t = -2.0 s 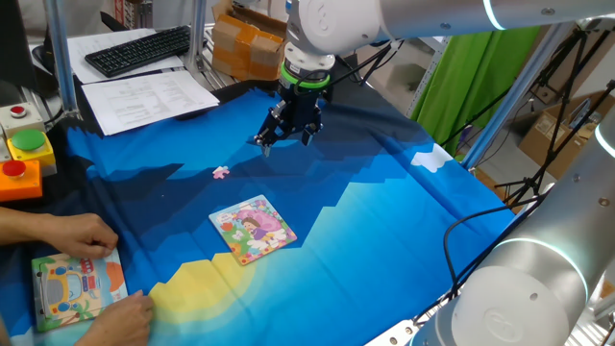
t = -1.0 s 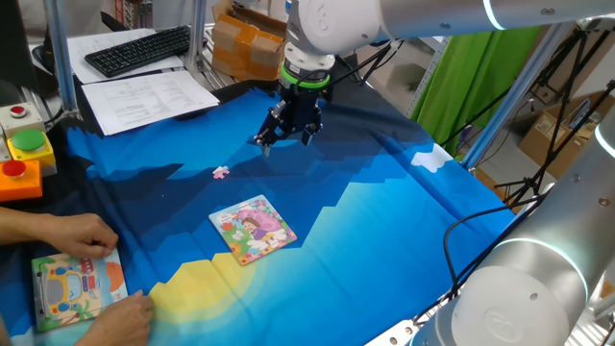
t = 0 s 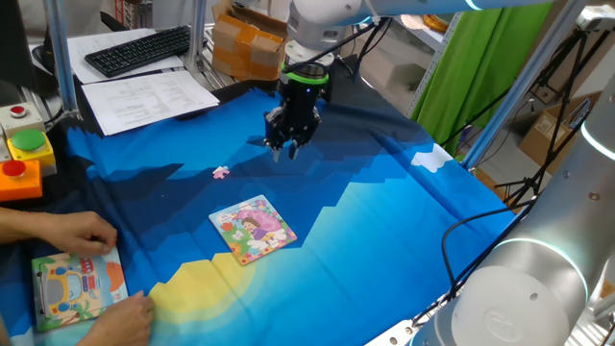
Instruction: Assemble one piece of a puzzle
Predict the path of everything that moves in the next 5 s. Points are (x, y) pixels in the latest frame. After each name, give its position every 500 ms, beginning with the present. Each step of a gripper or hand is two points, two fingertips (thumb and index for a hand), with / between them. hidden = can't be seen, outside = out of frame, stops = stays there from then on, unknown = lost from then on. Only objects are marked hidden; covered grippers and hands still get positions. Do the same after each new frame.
pink puzzle piece: (221, 172) (221, 172) (221, 172) (221, 171) (223, 145) (229, 136) (233, 136) (249, 138) stops
hand on the left: (108, 249)/(112, 244) (145, 220)/(146, 213) (191, 184)/(187, 173) (220, 176)/(216, 163) (222, 146)/(221, 138) (224, 136)/(229, 133) (221, 105)/(232, 132) (228, 103)/(242, 135) stops
gripper: (275, 160)/(287, 158) (268, 155)/(268, 155) (255, 147)/(255, 147) (249, 144)/(249, 144) (251, 145)/(251, 145) (250, 145)/(250, 145) (247, 146)/(251, 145) stops

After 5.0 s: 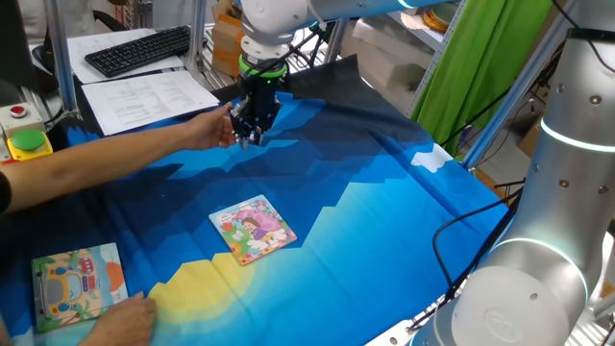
pink puzzle piece: (250, 138) (250, 138) (249, 139) (249, 150) (252, 163) (256, 176) (258, 189) (256, 196) stops
hand on the left: (231, 103)/(240, 133) (226, 104)/(236, 130) (159, 157)/(159, 175) (99, 240)/(104, 231) (108, 243)/(108, 235) stops
gripper: (245, 147)/(254, 143) (244, 146)/(254, 143) (244, 150)/(253, 146) (245, 162)/(255, 159) (248, 175)/(258, 171) (251, 188)/(260, 184) (253, 197)/(262, 194) (250, 204)/(259, 201) (252, 209)/(261, 205) stops

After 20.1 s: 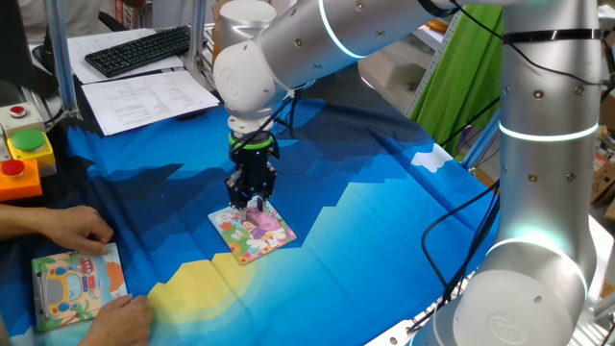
gripper: (244, 216)/(258, 210) (247, 218)/(261, 212) (249, 218)/(259, 213) (254, 216)/(254, 216) (250, 214)/(256, 212) (242, 209)/(262, 200) (247, 189)/(267, 181) (233, 193)/(253, 185) (229, 200)/(249, 192) (231, 203)/(250, 193) (232, 205)/(250, 194)

